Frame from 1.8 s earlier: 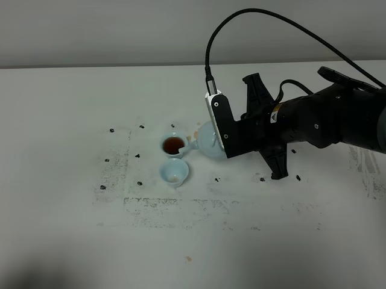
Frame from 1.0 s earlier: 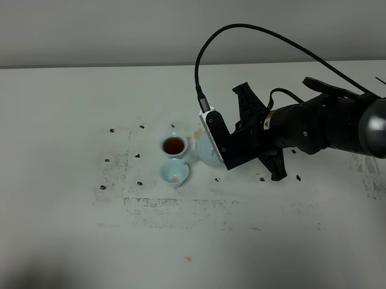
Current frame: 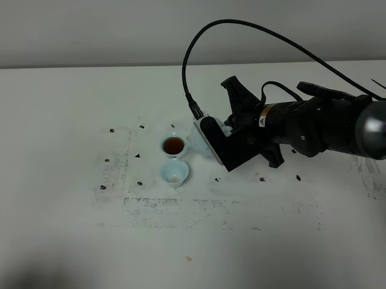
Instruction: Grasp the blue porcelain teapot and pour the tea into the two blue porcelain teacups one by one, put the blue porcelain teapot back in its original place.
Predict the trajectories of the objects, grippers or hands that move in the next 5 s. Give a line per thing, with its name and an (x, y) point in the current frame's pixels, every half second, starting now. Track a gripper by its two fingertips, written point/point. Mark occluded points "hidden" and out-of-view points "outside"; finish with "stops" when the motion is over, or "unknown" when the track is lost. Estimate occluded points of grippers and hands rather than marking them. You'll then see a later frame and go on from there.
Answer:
blue porcelain teapot: (207, 138) (204, 134) (204, 135) (204, 133) (205, 132) (205, 131) (205, 131) (204, 129) (203, 127) (204, 129) (209, 138)

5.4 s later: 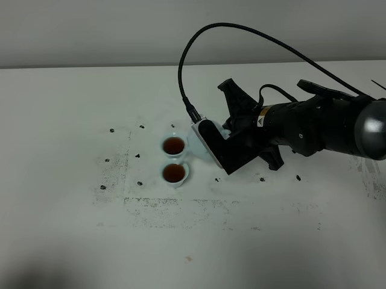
blue porcelain teapot: (206, 141) (201, 111) (213, 121) (217, 137) (215, 155) (218, 155) (230, 129) (260, 124) (270, 141) (273, 154) (266, 167)
black robot gripper: (230, 134)/(226, 129) (226, 111)/(226, 105) (229, 132)/(233, 128) (228, 153)/(233, 150) (226, 172)/(232, 169) (229, 173)/(235, 170) (242, 149)/(248, 146) (272, 143)/(278, 140) (283, 163)/(288, 160) (285, 176)/(290, 173) (277, 188)/(282, 185)

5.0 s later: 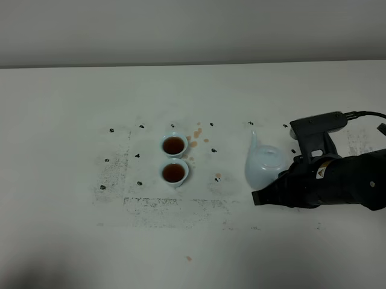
black robot gripper: (277, 188)/(282, 185) (274, 192)/(279, 189) (272, 192)/(278, 189) (272, 192)/(277, 189) (270, 193)/(280, 187) (274, 200)/(286, 193) (279, 206)/(292, 199) outside outside outside outside

